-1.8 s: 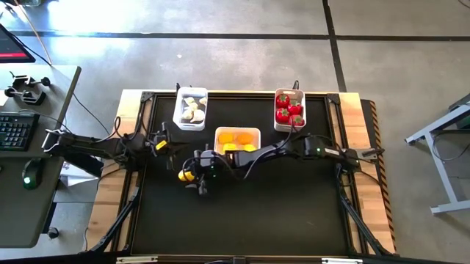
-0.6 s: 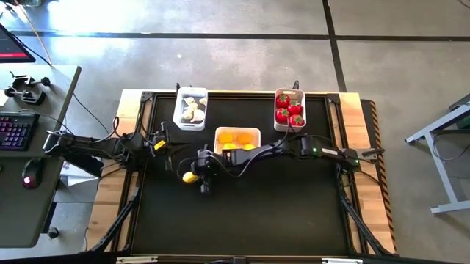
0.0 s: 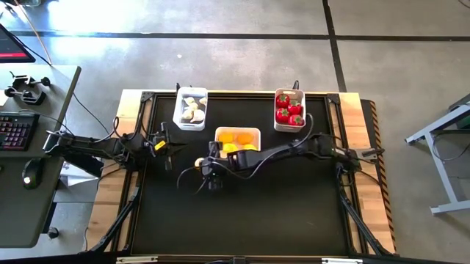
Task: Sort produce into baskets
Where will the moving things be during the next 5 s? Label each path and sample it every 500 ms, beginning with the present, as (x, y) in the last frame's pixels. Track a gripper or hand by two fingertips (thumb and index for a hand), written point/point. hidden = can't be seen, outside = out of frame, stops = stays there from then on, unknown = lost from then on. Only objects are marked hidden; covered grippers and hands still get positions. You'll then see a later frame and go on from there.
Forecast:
yellow lemon: (202, 164) (213, 150) hidden hidden hidden (235, 149) stops
right gripper: (200, 158)/(200, 169) (213, 144)/(210, 156) (222, 143)/(219, 154) (232, 142)/(227, 152) (234, 143)/(230, 154) (233, 142)/(231, 155) (234, 141)/(233, 150) (251, 142)/(251, 145) (275, 139)/(275, 141) (285, 138)/(285, 140) (294, 133)/(293, 135)

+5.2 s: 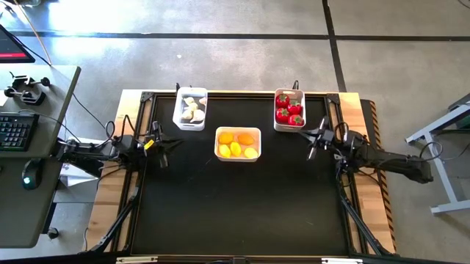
right gripper: (297, 130)/(297, 132) (303, 125)/(303, 126) stops
human hand: outside outside outside outside (13, 228)/(8, 217) (33, 204)/(25, 187) (39, 195)/(31, 175) (40, 186)/(31, 168) (44, 179)/(36, 163) stops

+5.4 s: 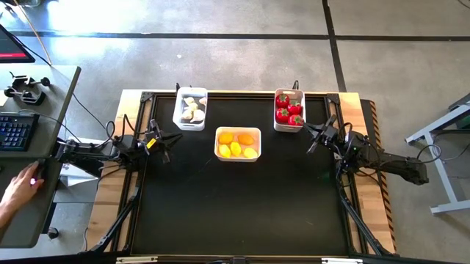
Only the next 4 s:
human hand: (43, 180)/(37, 162) (43, 180)/(37, 162) (39, 185)/(32, 168) (31, 201)/(24, 187) (37, 194)/(30, 179) (43, 188)/(35, 172) (48, 183)/(40, 166) stops

